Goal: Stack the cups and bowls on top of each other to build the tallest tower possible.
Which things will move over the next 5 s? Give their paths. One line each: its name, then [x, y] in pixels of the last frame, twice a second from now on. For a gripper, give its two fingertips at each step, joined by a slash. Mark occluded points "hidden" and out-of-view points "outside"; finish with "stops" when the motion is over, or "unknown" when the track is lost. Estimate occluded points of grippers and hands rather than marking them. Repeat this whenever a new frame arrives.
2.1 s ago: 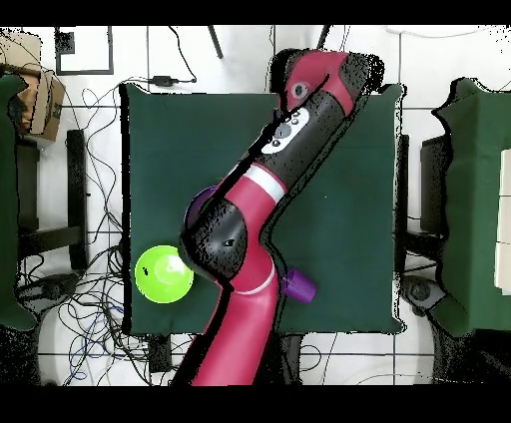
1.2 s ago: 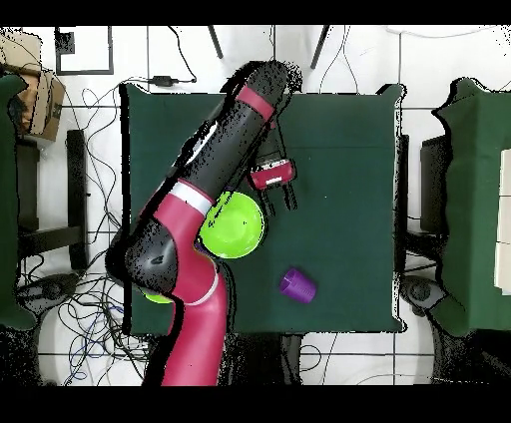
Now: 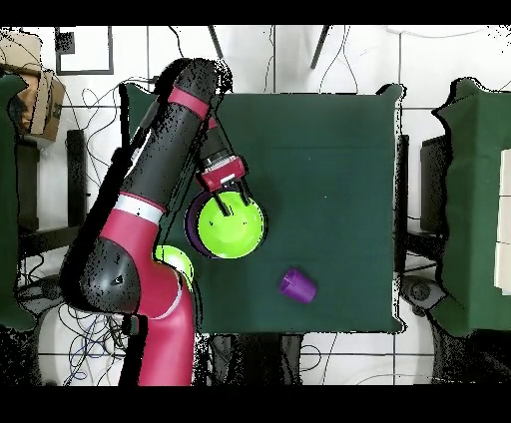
gripper: [250, 203]/[235, 211] [254, 204]/[238, 212] [259, 205]/[244, 212] [267, 208]/[252, 215] [282, 214]/[266, 222] [294, 217]/[280, 226] [297, 225]/[283, 233] [301, 231]/[287, 239] [305, 236]/[290, 243] [321, 243]/[307, 249] [337, 249]/[323, 254]

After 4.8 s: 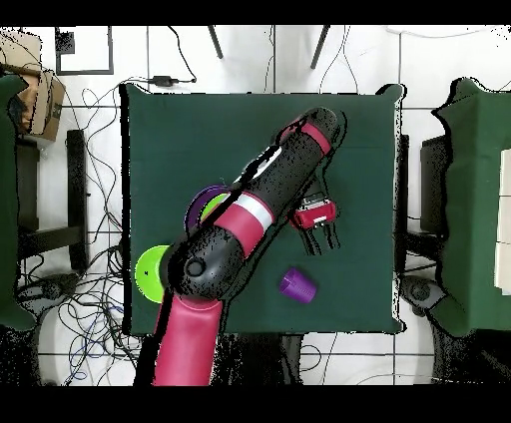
gripper: [335, 248]/[321, 253] [332, 250]/[320, 254] [320, 250]/[308, 254] [316, 248]/[305, 253] [316, 248]/[305, 252] [307, 249]/[296, 253] [298, 252]/[286, 257] [299, 255]/[287, 259] stops

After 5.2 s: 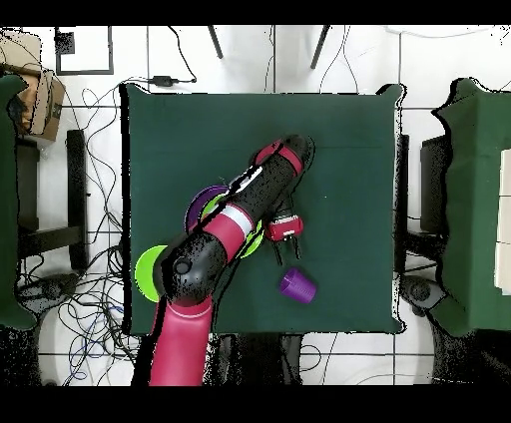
gripper: [301, 259]/[289, 263] [305, 267]/[292, 270] [312, 270]/[299, 274] [317, 271]/[304, 275] [320, 273]/[308, 277] [314, 276]/[313, 276] [313, 276]/[313, 276] [310, 281]/[310, 281] [311, 290]/[311, 290] [326, 291]/[326, 291] [329, 292]/[329, 292]

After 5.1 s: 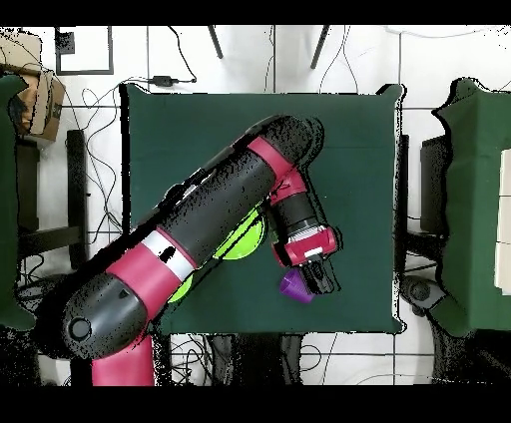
gripper: [329, 292]/[329, 292] [335, 290]/[335, 290] [340, 279]/[340, 279] [332, 270]/[332, 270] [327, 266]/[327, 266] [327, 265]/[327, 265] [334, 260]/[321, 267] [335, 258]/[321, 266] [330, 257]/[317, 264] [322, 252]/[309, 259] [314, 245]/[301, 252]

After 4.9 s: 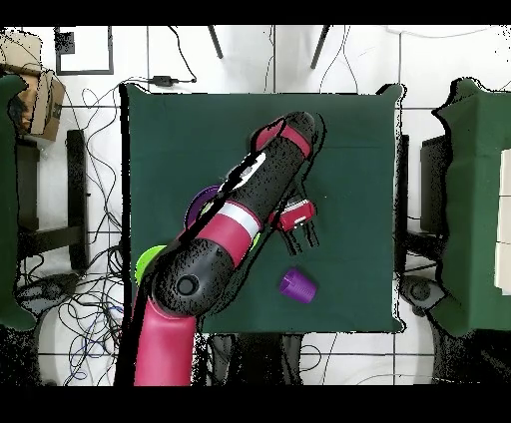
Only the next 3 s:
gripper: [316, 246]/[303, 253] [302, 242]/[289, 248] [293, 237]/[278, 242] [300, 235]/[285, 241] [320, 235]/[308, 244] [324, 230]/[314, 239] unknown

